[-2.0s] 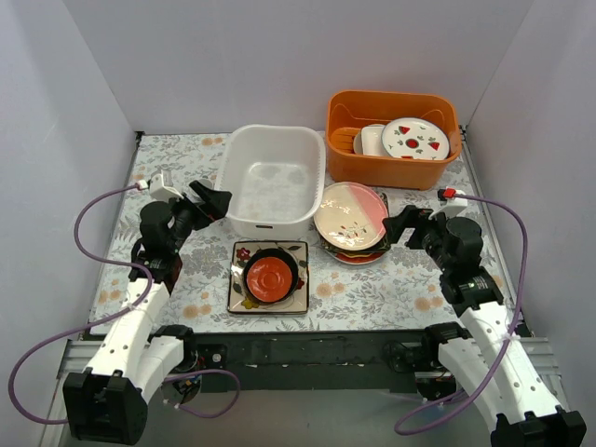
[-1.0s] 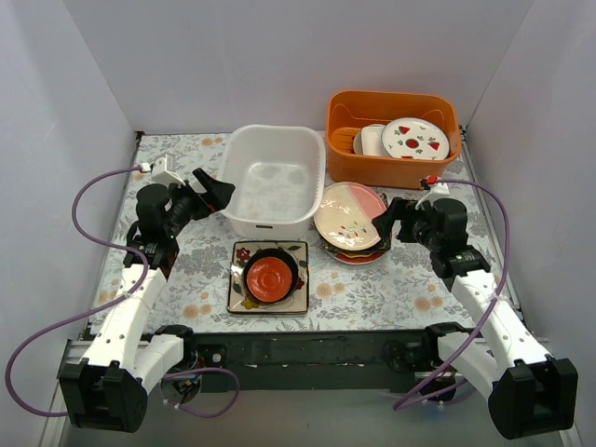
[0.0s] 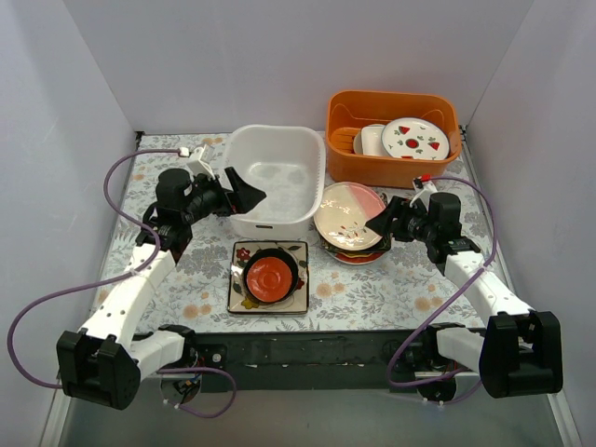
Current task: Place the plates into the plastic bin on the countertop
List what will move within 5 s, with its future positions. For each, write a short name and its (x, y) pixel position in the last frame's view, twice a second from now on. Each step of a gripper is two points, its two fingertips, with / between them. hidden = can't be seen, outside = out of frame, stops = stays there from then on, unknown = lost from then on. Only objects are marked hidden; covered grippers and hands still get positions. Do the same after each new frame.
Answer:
robot's left gripper: (242, 195)/(265, 193) (261, 211)/(282, 213) (272, 222)/(293, 225) (280, 223)/(301, 228) (283, 223)/(304, 228) (290, 228)/(311, 234) (323, 230)/(345, 238) (339, 235)/(362, 242) (351, 240)/(372, 247) (361, 246)/(382, 255) (361, 259)/(383, 268)
robot's right gripper: (367, 222)/(382, 226) (366, 227)/(379, 231) (371, 237)/(383, 243) (369, 232)/(379, 240) (376, 240)/(377, 240) (389, 243)/(389, 243) (389, 250)/(390, 251) (391, 245)/(396, 248) (387, 245)/(392, 249) (387, 243)/(387, 243) (397, 242)/(397, 242)

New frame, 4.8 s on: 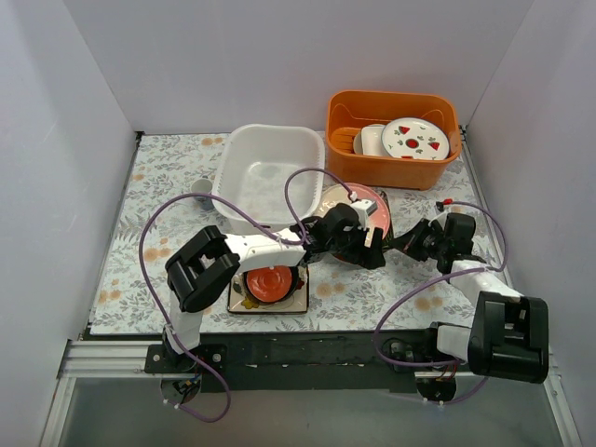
pink and cream round plate: (354, 216) (362, 218) (366, 220) (368, 221) (368, 221) (365, 220) (363, 220) (362, 222) (361, 225) (358, 229) (355, 230)
black floral square plate: (358, 222) (367, 222) (371, 222) (373, 223) (374, 223) (375, 223) (376, 223) (376, 225) (375, 227) (372, 231) (370, 231)
robot's left gripper: (363, 254)/(384, 262) (356, 253)/(379, 262) (338, 241)/(365, 244) (330, 247)/(355, 245) (329, 246)/(351, 242) (342, 245)/(348, 243) (338, 247)/(343, 245) (336, 248)/(341, 246) (336, 250)/(342, 249) (336, 255)/(341, 254) (337, 269)/(339, 269)
robot's right gripper: (391, 242)/(391, 242) (403, 242)/(403, 242) (405, 242)/(405, 242) (409, 242)/(409, 242) (410, 243)/(410, 243) (412, 242)/(412, 242) (411, 242)/(412, 243) (408, 234)/(416, 238) (402, 222)/(411, 227) (395, 227)/(403, 232) (387, 231)/(396, 236)

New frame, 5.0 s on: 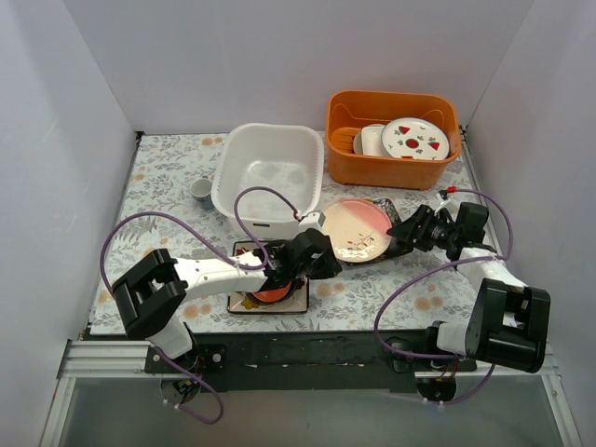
pink and cream round plate: (355, 230) (352, 228) (347, 225) (347, 225) (346, 224) (349, 224) (356, 220) (362, 213) (364, 208) (361, 207) (355, 209)
robot's left gripper: (336, 267)/(340, 267) (337, 279)/(338, 279) (337, 279)/(338, 279) (337, 279)/(338, 279) (337, 278)/(338, 278) (336, 278)/(337, 278) (329, 274)/(345, 275) (321, 265)/(352, 267) (324, 250)/(354, 250) (325, 242)/(354, 241) (323, 234)/(351, 230)
robot's right gripper: (388, 231)/(397, 236) (384, 228)/(391, 234) (380, 229)/(386, 234) (375, 229)/(380, 234) (370, 228)/(373, 233) (372, 234)/(372, 234) (380, 231)/(381, 231) (388, 223)/(388, 223) (392, 219)/(392, 219) (392, 215)/(392, 215) (385, 218)/(385, 218)

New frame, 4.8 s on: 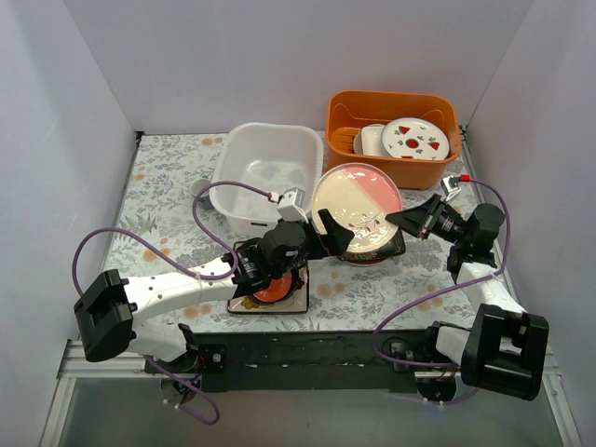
pink and cream round plate: (357, 208) (351, 211) (348, 213) (339, 212) (320, 207) (307, 203) (289, 182) (273, 162) (269, 159) (273, 169) (278, 180)
robot's left gripper: (323, 235)/(352, 231) (328, 226)/(340, 223) (337, 218)/(340, 217) (334, 217)/(338, 216) (306, 209)/(310, 208) (297, 204)/(300, 203) (281, 184)/(284, 182) (262, 163)/(264, 161) (259, 160)/(261, 158) (264, 171)/(266, 169) (269, 182)/(271, 180)
robot's right gripper: (387, 216)/(387, 216) (375, 224)/(375, 224) (373, 224)/(373, 225) (370, 225)/(370, 229) (370, 223)/(370, 229) (370, 225)/(370, 231) stops

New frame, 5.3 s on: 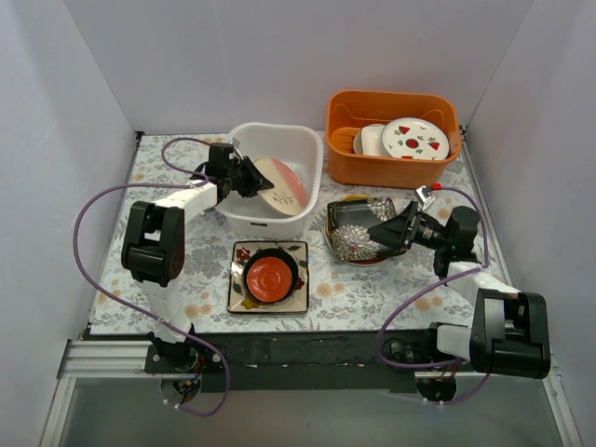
robot's left gripper: (271, 187)/(273, 185) (278, 185)/(280, 183) (267, 195)/(283, 184) (260, 190)/(284, 178) (251, 191)/(280, 182) (247, 190)/(278, 189) (245, 188)/(276, 189) (244, 183)/(277, 182) (267, 165)/(300, 163) (286, 170)/(316, 170) (288, 174)/(317, 174)
robot's right gripper: (368, 229)/(370, 235) (368, 230)/(370, 236) (368, 230)/(370, 236) (368, 230)/(370, 236) (368, 230)/(370, 236) (367, 232)/(371, 239) (371, 227)/(381, 232) (375, 226)/(389, 231) (385, 227)/(403, 233) (394, 228)/(414, 236) (395, 239)/(410, 246)

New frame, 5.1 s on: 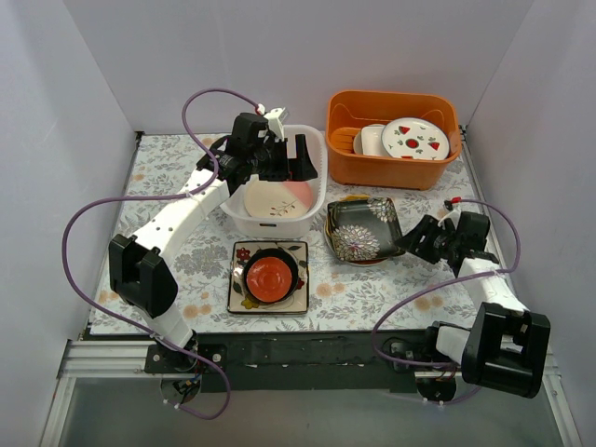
black floral square plate: (365, 229) (365, 229) (365, 229) (365, 229) (366, 229) (366, 228) (367, 226) (371, 219) (372, 211) (371, 202) (370, 199)
robot's left gripper: (288, 174)/(317, 174) (288, 178)/(316, 178) (286, 185)/(315, 184) (286, 186)/(315, 185) (285, 184)/(314, 183) (285, 186)/(314, 185) (287, 184)/(315, 183) (289, 183)/(317, 182) (294, 185)/(320, 183) (298, 186)/(323, 184) (309, 187)/(331, 184)
robot's right gripper: (396, 241)/(407, 248) (396, 242)/(402, 247) (392, 244)/(395, 247) (389, 246)/(390, 247) (390, 247)/(390, 247) (391, 246)/(391, 246) (392, 244)/(392, 245) (397, 238)/(397, 238) (398, 231)/(398, 231) (398, 221)/(398, 222) (397, 220)/(397, 220)

